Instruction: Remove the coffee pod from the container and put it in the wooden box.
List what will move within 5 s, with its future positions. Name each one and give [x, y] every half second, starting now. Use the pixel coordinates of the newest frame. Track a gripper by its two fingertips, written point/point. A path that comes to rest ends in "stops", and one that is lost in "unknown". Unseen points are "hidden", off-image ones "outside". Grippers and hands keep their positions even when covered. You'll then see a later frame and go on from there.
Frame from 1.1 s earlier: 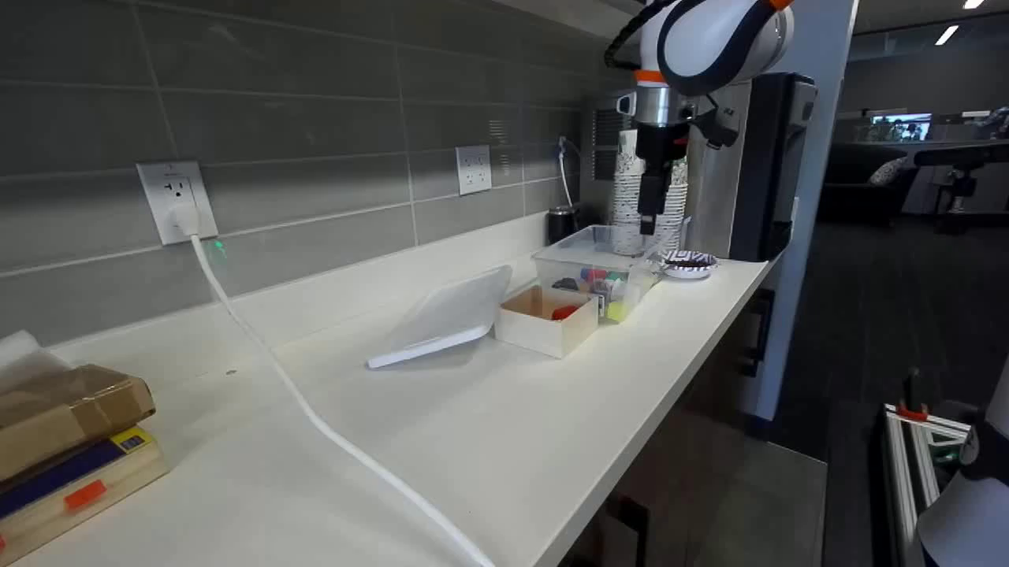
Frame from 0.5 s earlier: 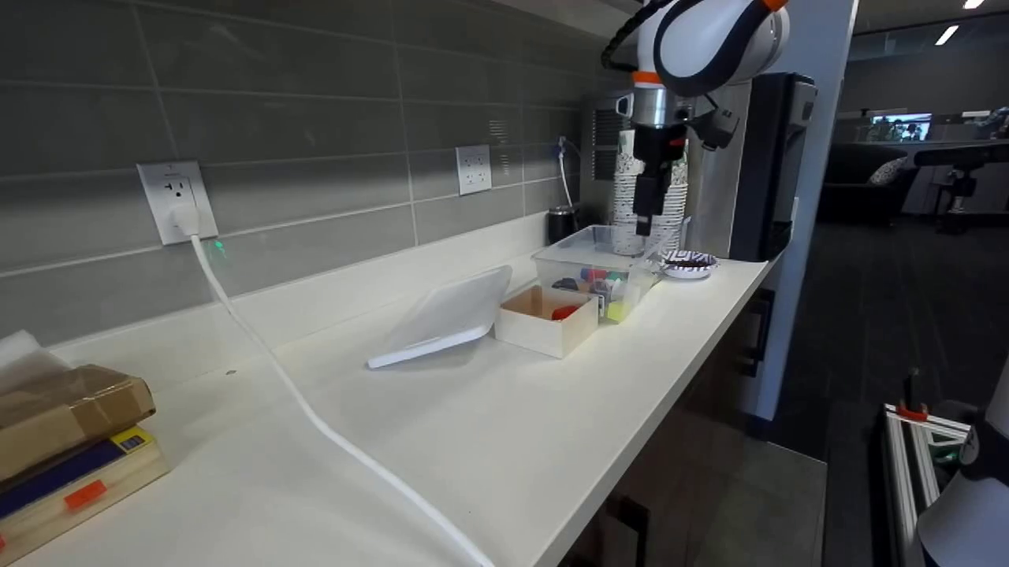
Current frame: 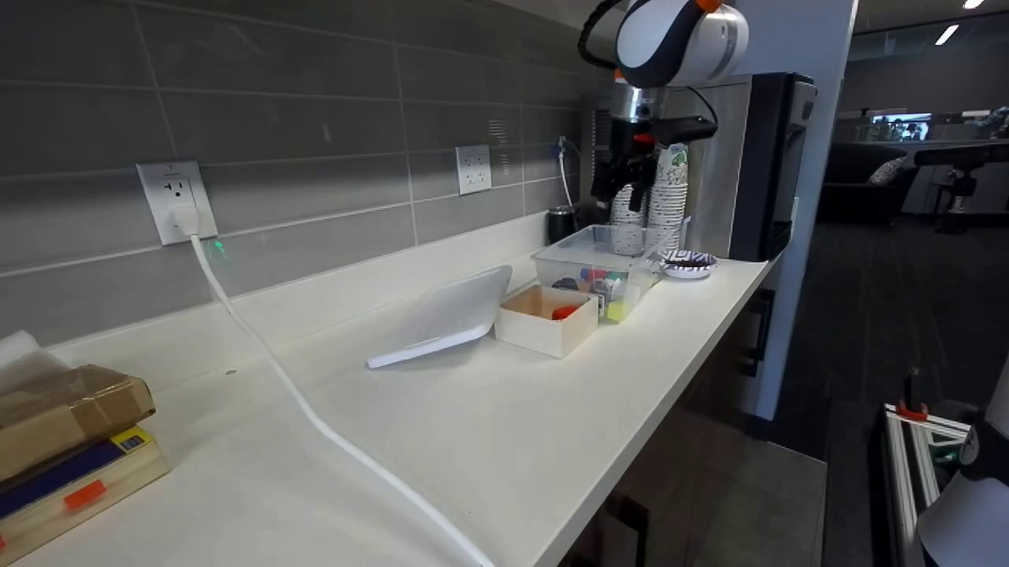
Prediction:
white coffee pod: [596, 282] [596, 282] [596, 282] [596, 282] [596, 282] [596, 279] [596, 274] [593, 264] [588, 252] [579, 233] [561, 235]
gripper: [633, 212]/[605, 222] [626, 230]/[595, 240] [626, 260]/[596, 271] [629, 273]/[599, 285] [625, 281]/[601, 291] [616, 282]/[601, 288] [613, 272]/[598, 278] [610, 256]/[593, 262] [604, 252]/[587, 258] [596, 228]/[579, 234] [578, 227]/[562, 237]

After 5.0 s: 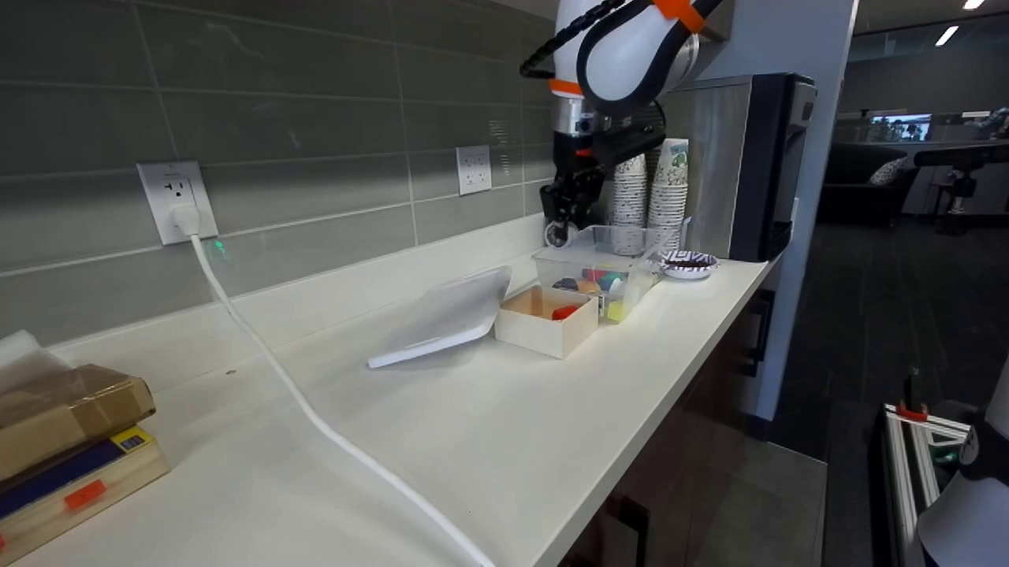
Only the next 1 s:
white coffee pod: [561, 235] [554, 267] [547, 299]
gripper: [578, 227]/[562, 237] [563, 248]/[548, 261] [561, 273]/[543, 291]

